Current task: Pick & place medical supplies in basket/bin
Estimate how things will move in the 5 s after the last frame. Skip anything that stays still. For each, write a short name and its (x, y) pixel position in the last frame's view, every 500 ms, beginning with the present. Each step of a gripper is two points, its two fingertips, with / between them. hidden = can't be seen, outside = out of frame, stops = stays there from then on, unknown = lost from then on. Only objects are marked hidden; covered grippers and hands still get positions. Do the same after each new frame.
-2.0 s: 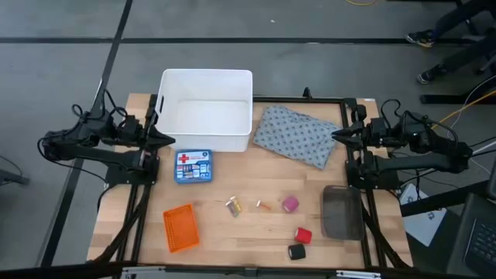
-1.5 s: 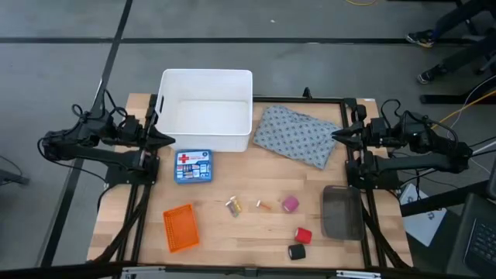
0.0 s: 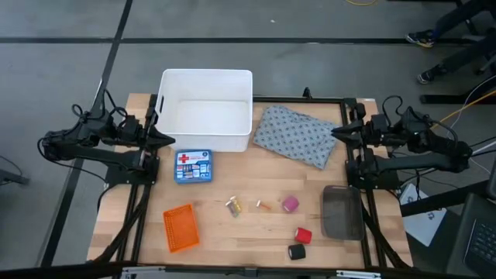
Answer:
robot's left gripper: (181, 142)/(181, 142) (181, 142)/(181, 142) (181, 142)/(181, 142) (179, 138)/(179, 138) (188, 135)/(188, 135) (197, 141)/(197, 141) (206, 147)/(206, 147) (212, 150)/(212, 150) (221, 169)/(220, 175) (229, 182)/(224, 193) (226, 206)/(221, 215)
robot's right gripper: (331, 135)/(330, 132) (314, 141)/(314, 137) (295, 134)/(296, 131) (291, 134)/(292, 131) (282, 138)/(282, 135) (271, 136)/(271, 133) (269, 133)/(270, 130) (270, 129)/(271, 125) (270, 129)/(271, 126) (265, 136)/(267, 127) (264, 142)/(266, 131)

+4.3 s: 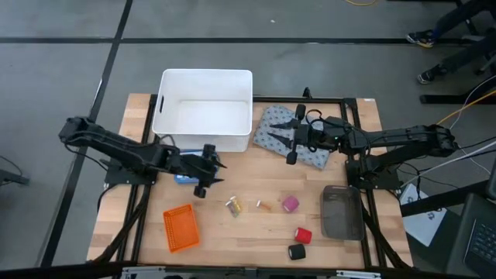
grey pill vial with white cap: (232, 208) (232, 208) (232, 208) (232, 208) (232, 208) (232, 208) (231, 208) (226, 208) (208, 209) (191, 222) hidden
robot's left gripper: (227, 168)/(225, 180) (227, 200)/(221, 211) (229, 204)/(223, 213) (231, 199)/(226, 208) (233, 202)/(227, 210) (232, 203)/(226, 211) (231, 203)/(228, 207) (228, 200)/(225, 205) (206, 204)/(203, 209) (185, 217)/(183, 223) (181, 215)/(179, 223)

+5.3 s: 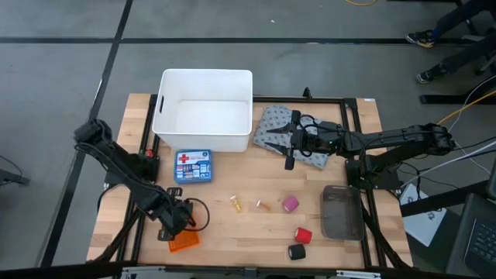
robot's left gripper: (180, 215)/(178, 225) (204, 192)/(201, 202) (225, 183)/(222, 191) (236, 191)/(231, 198) (238, 194)/(231, 200) (239, 196)/(232, 201) (238, 199)/(231, 204) (234, 200)/(230, 204) (216, 196)/(212, 201) (187, 210)/(184, 215) (178, 217)/(176, 223)

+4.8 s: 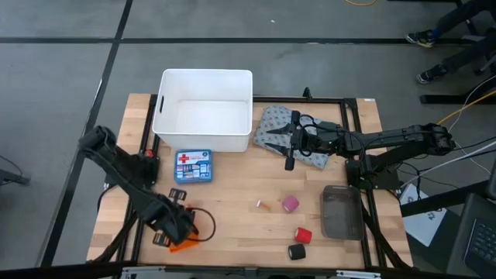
orange pill vial with white cap: (264, 205) (264, 205) (264, 205) (264, 205) (264, 205) (264, 205) (264, 205) (264, 205) (264, 206) (262, 205) (254, 202)
robot's left gripper: (179, 217)/(177, 223) (177, 213)/(174, 220) (178, 207)/(175, 217) (201, 192)/(197, 200) (248, 190)/(243, 199) (263, 201)/(258, 209) (266, 202)/(261, 211) (262, 201)/(258, 209) (262, 202)/(258, 210) (262, 202)/(260, 208) (257, 199)/(255, 204)

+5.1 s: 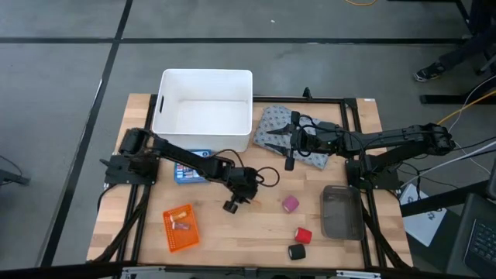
orange pill vial with white cap: (253, 201) (218, 210) hidden hidden hidden hidden hidden hidden (184, 221) stops
robot's left gripper: (253, 198)/(250, 202) (213, 200)/(210, 205) (196, 218)/(193, 223) (193, 220)/(190, 225) (185, 224)/(182, 229) (177, 222)/(175, 227) (179, 218)/(176, 228) (222, 205)/(218, 215) (242, 187)/(239, 197) (246, 181)/(243, 191) (246, 179)/(243, 189)
robot's right gripper: (264, 143)/(266, 133) (264, 144)/(266, 133) (264, 143)/(266, 133) (264, 143)/(266, 133) (264, 143)/(266, 133) (264, 143)/(266, 133) (264, 143)/(266, 133) (264, 150)/(265, 139) (267, 160)/(267, 151) (274, 182)/(274, 173) (275, 185)/(274, 176)

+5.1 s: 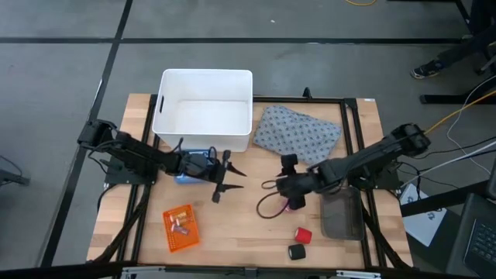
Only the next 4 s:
robot's right gripper: (279, 185)/(277, 176) (278, 188)/(276, 178) (288, 201)/(282, 186) (292, 211)/(285, 195) (293, 210)/(286, 196) (287, 206)/(283, 196) (305, 192)/(302, 180) (323, 197)/(322, 185) (332, 202)/(334, 190)

